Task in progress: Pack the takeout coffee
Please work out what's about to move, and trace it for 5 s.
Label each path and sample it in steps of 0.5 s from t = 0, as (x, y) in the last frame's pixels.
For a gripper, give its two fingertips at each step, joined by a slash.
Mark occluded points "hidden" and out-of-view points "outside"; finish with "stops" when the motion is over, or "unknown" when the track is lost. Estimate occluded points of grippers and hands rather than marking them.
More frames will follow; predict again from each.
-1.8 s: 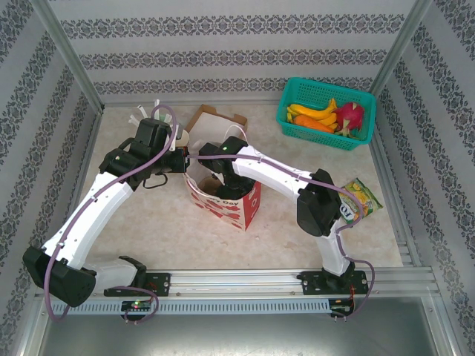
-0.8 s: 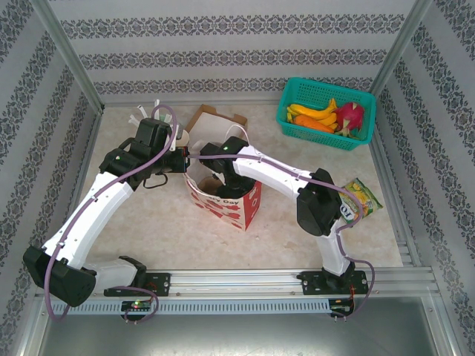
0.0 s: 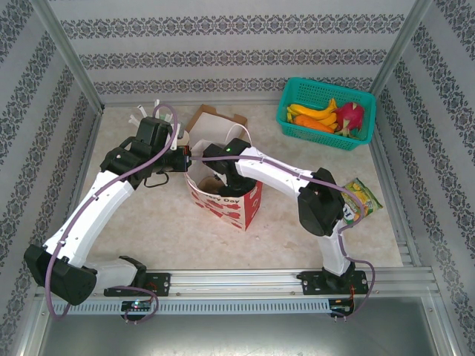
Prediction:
robot's right gripper: (234, 209)/(251, 196) (234, 209)/(252, 196) (234, 209)/(251, 196) (234, 210)/(251, 197) (234, 210)/(251, 197) (231, 208)/(250, 196) (228, 207)/(247, 195) (228, 205)/(248, 194) (224, 201)/(248, 189) (217, 189)/(240, 173) (219, 178)/(241, 160)

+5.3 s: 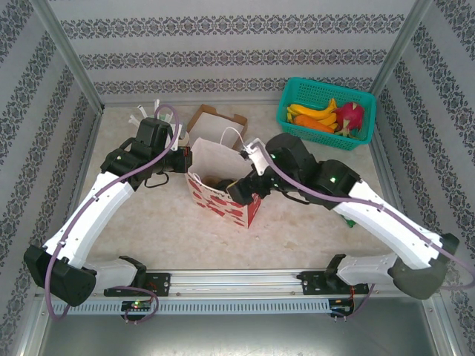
robot's left gripper: (191, 158)/(191, 158) (192, 157)/(192, 157) (193, 157)/(193, 157) (193, 157)/(193, 157) (193, 157)/(193, 157) (188, 154)/(204, 156) (178, 152)/(203, 153) (150, 154)/(178, 147) (149, 158)/(177, 148) (155, 151)/(181, 140) (181, 150)/(200, 147)
robot's right gripper: (230, 187)/(252, 168) (242, 183)/(267, 173) (242, 179)/(269, 176) (246, 178)/(266, 178) (251, 175)/(263, 174) (255, 165)/(262, 164) (260, 157)/(265, 156) (264, 155)/(270, 154) (254, 152)/(269, 150) (253, 146)/(282, 136) (240, 163)/(255, 147)

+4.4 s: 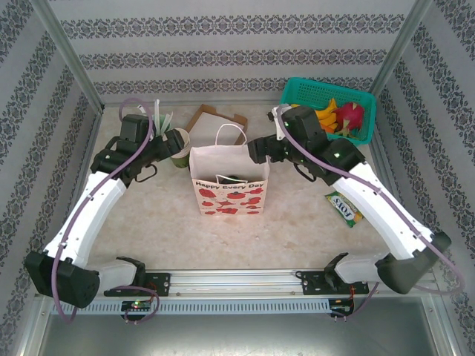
robot's left gripper: (151, 151)/(177, 140) (178, 148)/(198, 144) (189, 155)/(202, 154) (179, 150)/(194, 149) (186, 151)/(199, 150) (199, 161)/(205, 160) (199, 161)/(200, 161) (198, 159)/(198, 159) stops
robot's right gripper: (254, 145)/(283, 137) (242, 163)/(261, 145) (233, 167)/(243, 153) (233, 163)/(245, 147) (233, 166)/(239, 155) (222, 179)/(225, 169) (221, 177)/(221, 177) (224, 183)/(224, 182) (225, 187)/(225, 186) (233, 186)/(233, 186) (240, 182)/(240, 181)

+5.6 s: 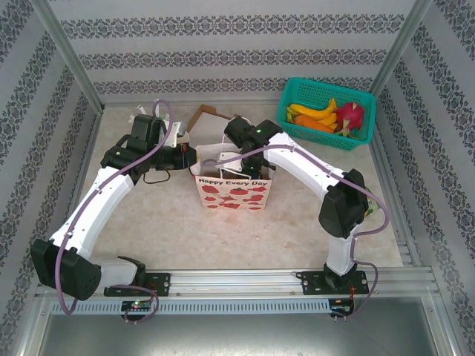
robot's left gripper: (198, 157)/(198, 157) (198, 157)/(198, 157) (198, 157)/(198, 157) (199, 157)/(199, 157) (199, 157)/(199, 157) (198, 156)/(198, 156) (197, 155)/(199, 155) (191, 151)/(202, 151) (168, 144)/(193, 143) (146, 124)/(174, 114) (163, 112)/(178, 110)
robot's right gripper: (246, 180)/(246, 179) (247, 182)/(247, 181) (241, 185)/(242, 182) (233, 177)/(234, 170) (232, 168)/(235, 155) (242, 175)/(255, 156) (255, 172)/(278, 153) (264, 158)/(292, 144) (271, 150)/(301, 138) (289, 133)/(318, 137) (283, 132)/(311, 136)

